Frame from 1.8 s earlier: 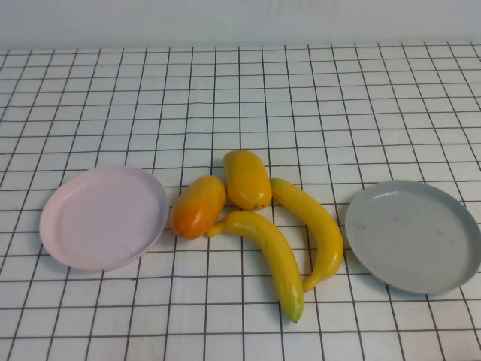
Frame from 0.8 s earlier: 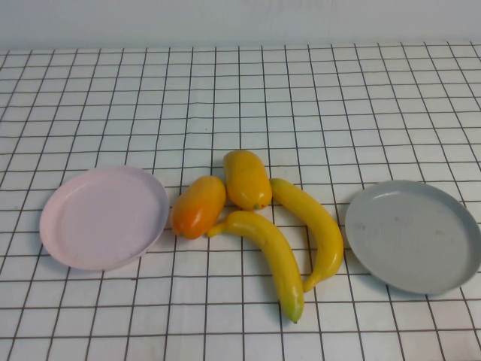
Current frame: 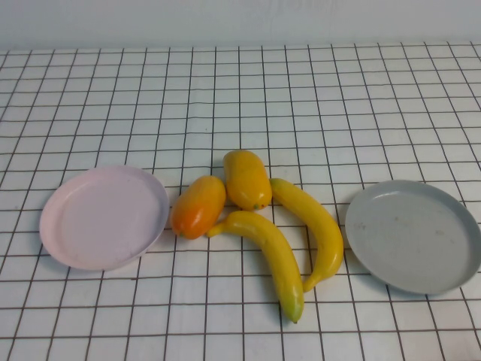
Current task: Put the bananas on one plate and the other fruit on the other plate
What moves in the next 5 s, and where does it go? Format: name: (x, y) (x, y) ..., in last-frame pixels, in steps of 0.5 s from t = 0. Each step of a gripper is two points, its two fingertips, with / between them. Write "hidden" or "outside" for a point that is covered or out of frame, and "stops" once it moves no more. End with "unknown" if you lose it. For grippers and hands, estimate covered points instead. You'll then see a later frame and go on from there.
orange papaya: (198, 207) (198, 207) (198, 207) (198, 207) (198, 207) (192, 192) (142, 186) (98, 188) (94, 212) (112, 212) (133, 204)
robot's left gripper: outside outside (63, 248)/(92, 263) (149, 181)/(193, 208) (178, 188)/(215, 213) (176, 194)/(206, 215) (138, 159)/(173, 179) (64, 190)/(104, 201) (67, 187)/(112, 200) (132, 143)/(180, 155) (220, 159)/(266, 163)

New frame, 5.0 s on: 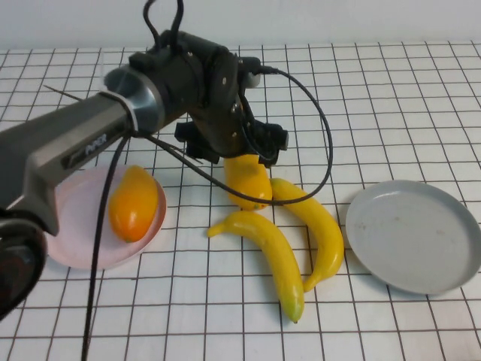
yellow papaya: (247, 179) (242, 178) (208, 144) (156, 146) (96, 188) (79, 201) (85, 205) (79, 202) (72, 200) stops
robot's left gripper: (220, 159)/(266, 163) (220, 181)/(264, 182) (215, 163)/(251, 169) (100, 113)/(143, 129) (59, 190)/(102, 197) (49, 189)/(101, 196) (83, 127)/(113, 131) (53, 200)/(53, 200) outside outside outside

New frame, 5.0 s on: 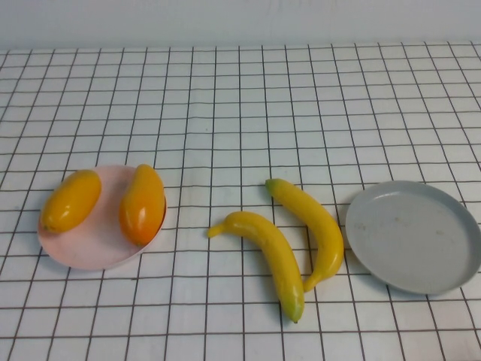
robot's right gripper: outside outside outside outside outside outside outside outside outside (343, 242)/(358, 231) (263, 238)/(287, 219)

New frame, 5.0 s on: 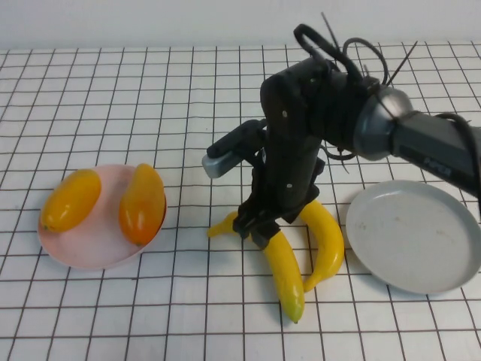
yellow banana: (271, 254) (331, 228) (392, 202) (413, 212) (433, 222) stops
yellow banana: (315, 229) (317, 228) (319, 226) (319, 226) (319, 226) (319, 226) (321, 223) (332, 177) (382, 201) (422, 232) (408, 237)
robot's right gripper: (263, 238)/(287, 219) (256, 236)/(274, 222) (375, 199)/(398, 188) (433, 209)/(458, 202) (400, 186)/(434, 175) (304, 219)/(329, 199) (310, 219)/(330, 202) (306, 161)/(323, 148) (395, 229)/(414, 216) (411, 226)/(434, 212) (392, 192)/(416, 182)

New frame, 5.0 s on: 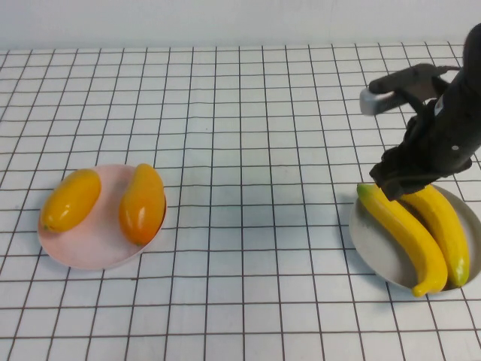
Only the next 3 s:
robot's right gripper: (392, 192)/(416, 182) (473, 173)/(475, 173) outside outside outside outside outside

